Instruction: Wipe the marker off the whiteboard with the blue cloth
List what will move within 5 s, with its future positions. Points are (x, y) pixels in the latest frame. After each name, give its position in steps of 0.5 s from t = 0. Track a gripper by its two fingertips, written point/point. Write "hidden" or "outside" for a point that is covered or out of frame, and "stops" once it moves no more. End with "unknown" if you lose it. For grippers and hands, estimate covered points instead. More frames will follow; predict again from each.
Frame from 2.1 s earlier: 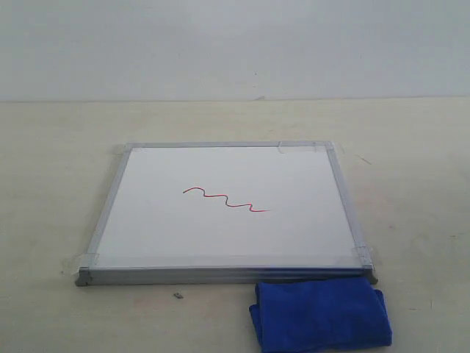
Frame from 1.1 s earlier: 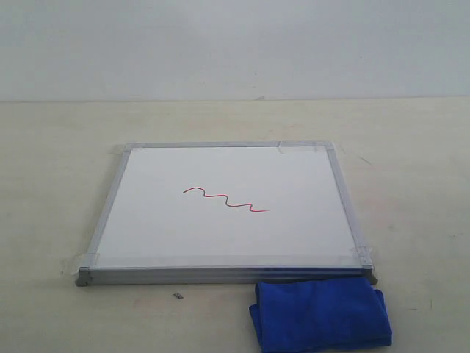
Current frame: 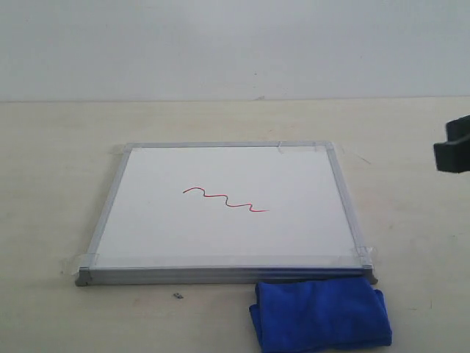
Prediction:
blue cloth: (321, 315) (321, 315) (321, 315) (321, 315) (322, 316) (312, 294) (255, 184) (231, 194) (282, 196) (237, 197) (249, 191)
robot's right gripper: (454, 129)/(454, 129) (342, 274)/(342, 274) (289, 321)/(327, 281) (300, 324)/(337, 291) (299, 340)/(336, 310) (315, 326)/(319, 323) (253, 172)/(255, 171) (222, 190)/(225, 189) (267, 204)/(269, 203) (236, 204)/(238, 203) (251, 193)/(253, 193)

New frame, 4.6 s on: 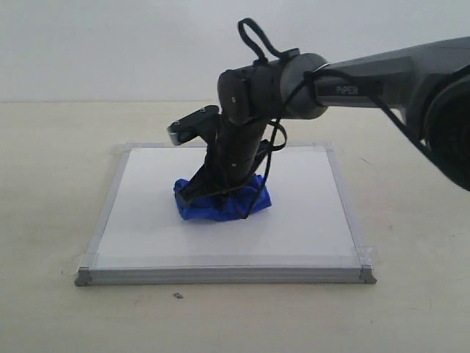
blue cloth: (222, 198) (256, 190) (209, 190) (185, 184) (227, 175) (200, 175) (169, 187) (185, 179) (218, 170) (327, 115) (412, 151)
robot's right gripper: (215, 209)/(217, 208) (249, 191)/(250, 191) (206, 191)/(208, 191) (182, 186)/(184, 185) (221, 172)/(223, 172) (166, 187)/(167, 187) (180, 179)/(181, 179) (191, 176)/(193, 176) (212, 177)/(213, 176) (320, 98)/(322, 97) (423, 162)/(423, 160)

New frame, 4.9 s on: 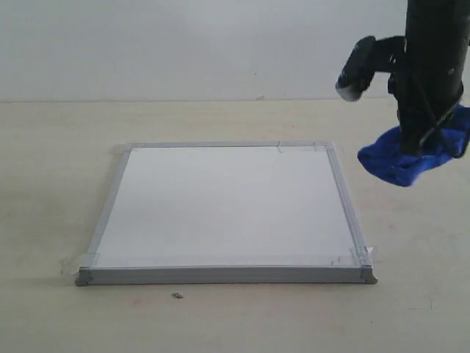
blue cloth: (415, 146) (399, 171) (383, 196) (379, 199) (378, 196) stops
robot's right gripper: (418, 143)/(418, 141) (389, 173)/(387, 172) (377, 191)/(376, 190) (373, 187)/(372, 186) (380, 197)/(358, 170) (393, 182)/(370, 149) (408, 108)/(433, 68) (440, 120)/(443, 119) outside outside outside

